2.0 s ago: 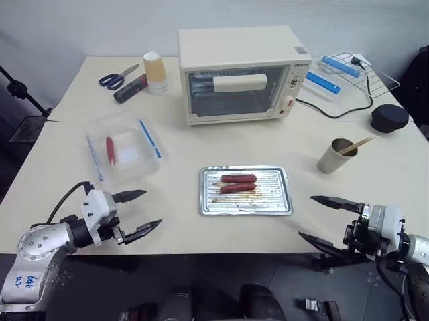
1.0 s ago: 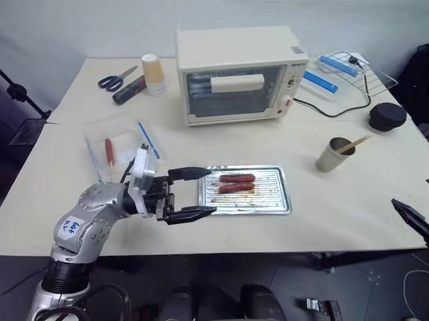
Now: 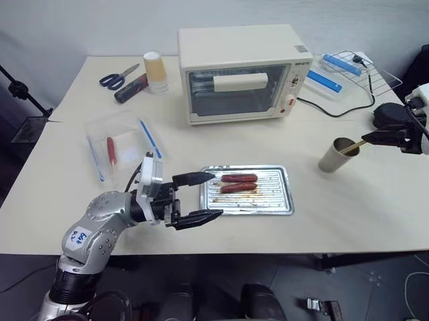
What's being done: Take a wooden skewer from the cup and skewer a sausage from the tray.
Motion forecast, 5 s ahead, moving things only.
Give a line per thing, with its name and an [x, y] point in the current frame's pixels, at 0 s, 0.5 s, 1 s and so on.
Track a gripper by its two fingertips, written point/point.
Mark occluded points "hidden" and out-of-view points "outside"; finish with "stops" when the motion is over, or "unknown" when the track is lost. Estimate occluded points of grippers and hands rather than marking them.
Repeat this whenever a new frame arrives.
right gripper: [363, 136]/[361, 138] [365, 140]/[364, 142] [360, 141]/[359, 143] [359, 138]/[358, 140] [360, 137]/[357, 140] [363, 141]/[356, 147] [366, 145]/[355, 153] [359, 151]/[359, 153] [363, 150]/[363, 152] [365, 152]/[363, 154] [367, 143]/[355, 159]

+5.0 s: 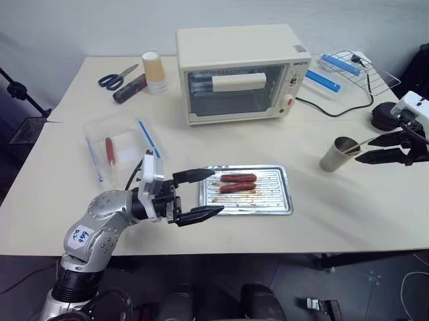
wooden skewer: [350, 153] [351, 153] [344, 148] [355, 116] [299, 151] [257, 169] [254, 169] [221, 170] [163, 174] [158, 168] [161, 169]
metal cup: [340, 154] [340, 154] [331, 153] stops
left gripper: [215, 172]/[225, 207] [216, 172]/[225, 207] [216, 171]/[226, 206] [215, 166]/[225, 199] [224, 159]/[235, 191] [241, 154]/[251, 187] [245, 164]/[249, 176] [214, 170]/[215, 173] [160, 174]/[161, 177] [154, 168]/[156, 171] [158, 169]/[159, 172]
right gripper: [367, 143]/[355, 159] [353, 148]/[353, 151] [353, 138]/[353, 141] [380, 102]/[381, 105] [327, 132]/[329, 136] [284, 150]/[286, 154] [281, 149]/[282, 153] [290, 160]/[291, 175] [290, 182]/[289, 208] [242, 179]/[240, 195] [236, 182]/[235, 199]

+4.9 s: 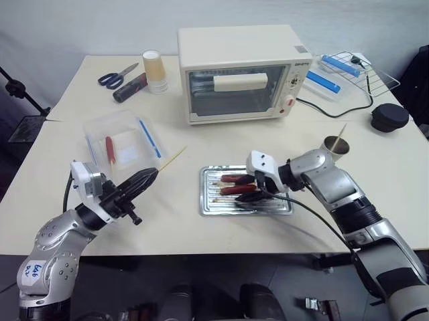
wooden skewer: [161, 169] [164, 168] [175, 179] [187, 195] [195, 204] [200, 205] [200, 205] [201, 206] stops
red sausage: [238, 189] [237, 189] [242, 189] [248, 189] [251, 190] [249, 191] [255, 195] [255, 195] [259, 194] [257, 195] [255, 197]
left gripper: [158, 169]/[159, 172] [160, 168]/[162, 170] [171, 179]/[172, 182] [183, 193]/[183, 196] [191, 202]/[191, 205] [196, 202]/[196, 206] [195, 203]/[196, 206] [197, 204]/[197, 207] stops
right gripper: [236, 181]/[235, 199] [237, 183]/[236, 196] [243, 184]/[242, 194] [249, 184]/[249, 193] [253, 185]/[252, 193] [251, 186]/[251, 195] [257, 190]/[257, 198] [257, 190]/[257, 198] [261, 190]/[260, 198] [259, 191]/[258, 199] [257, 192]/[257, 201]

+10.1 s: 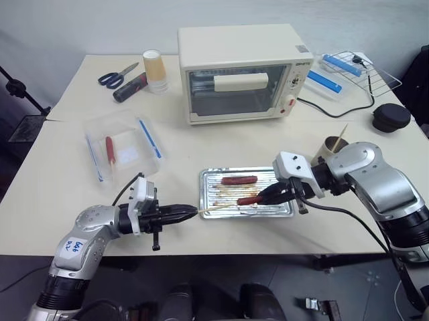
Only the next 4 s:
wooden skewer: [202, 211] [203, 209] [207, 209] [222, 203] [230, 200] [228, 198] [179, 186] [110, 145] [121, 162]
red sausage: [255, 199] [255, 199] [255, 199] [259, 197] [262, 195] [257, 193] [204, 172] [114, 121] [121, 142]
left gripper: [198, 209]/[198, 213] [199, 207]/[200, 211] [202, 207]/[203, 211] [217, 201]/[217, 204] [225, 198]/[225, 201] [223, 197]/[223, 199] [174, 186]/[175, 189] [105, 146]/[111, 146] [103, 148]/[119, 145]
right gripper: [257, 195]/[257, 203] [257, 195]/[257, 203] [257, 195]/[257, 203] [261, 193]/[261, 201] [264, 191]/[263, 199] [267, 189]/[267, 203] [273, 177]/[272, 211] [284, 149]/[266, 184] [280, 153]/[263, 192]

